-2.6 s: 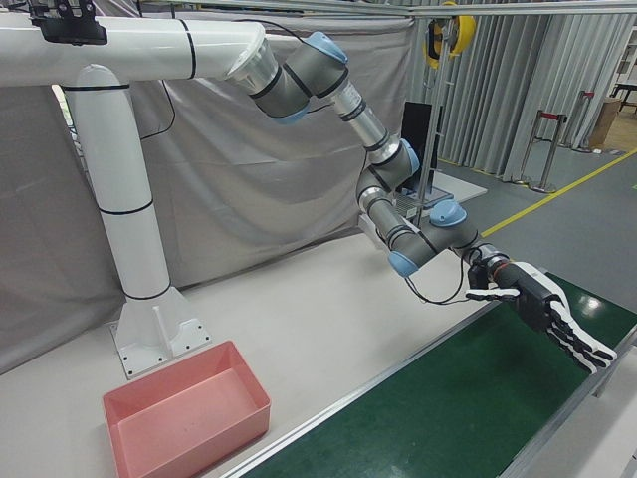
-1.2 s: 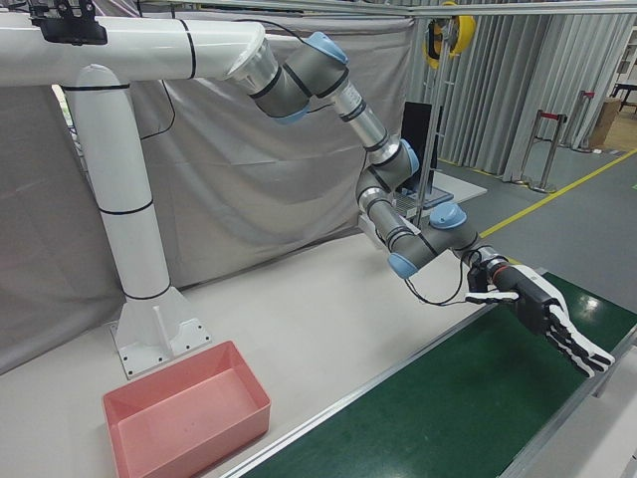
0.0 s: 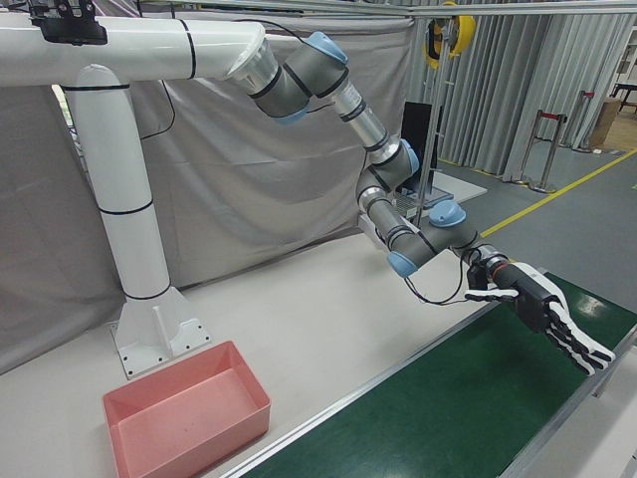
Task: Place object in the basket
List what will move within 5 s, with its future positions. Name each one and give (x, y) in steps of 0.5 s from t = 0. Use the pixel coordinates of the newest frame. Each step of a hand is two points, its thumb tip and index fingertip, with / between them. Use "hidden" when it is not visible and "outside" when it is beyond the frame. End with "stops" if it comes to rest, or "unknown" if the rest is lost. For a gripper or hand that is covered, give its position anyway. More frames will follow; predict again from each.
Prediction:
plastic bottle with yellow cap: hidden hidden hidden hidden hidden hidden (272, 474) (293, 470) (314, 466) (328, 460) (341, 453)
five-fingered robot hand: (466, 295)/(604, 366) (465, 295)/(601, 369) (464, 296)/(599, 370) (463, 296)/(599, 370) (463, 296)/(599, 370) (462, 300)/(597, 375) (455, 307)/(586, 387) (414, 331)/(529, 429) (374, 354)/(472, 472) (360, 354)/(452, 475) (348, 353)/(434, 476)

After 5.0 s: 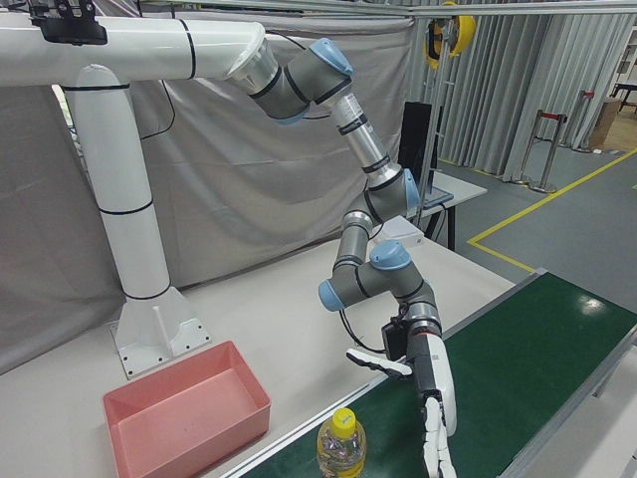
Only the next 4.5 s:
plastic bottle with yellow cap: (341, 453) (358, 433) (356, 412) (308, 391) (256, 382) (199, 381) (142, 380) (181, 383) (182, 394) (157, 408)
five-fingered robot hand: (347, 353)/(434, 476) (333, 378)/(382, 450) (318, 389)/(331, 424) (303, 365)/(285, 404) (263, 354)/(231, 396) (206, 352)/(170, 398) (149, 351)/(110, 399) (176, 345)/(156, 392) (191, 325)/(165, 385) (195, 298)/(150, 378)

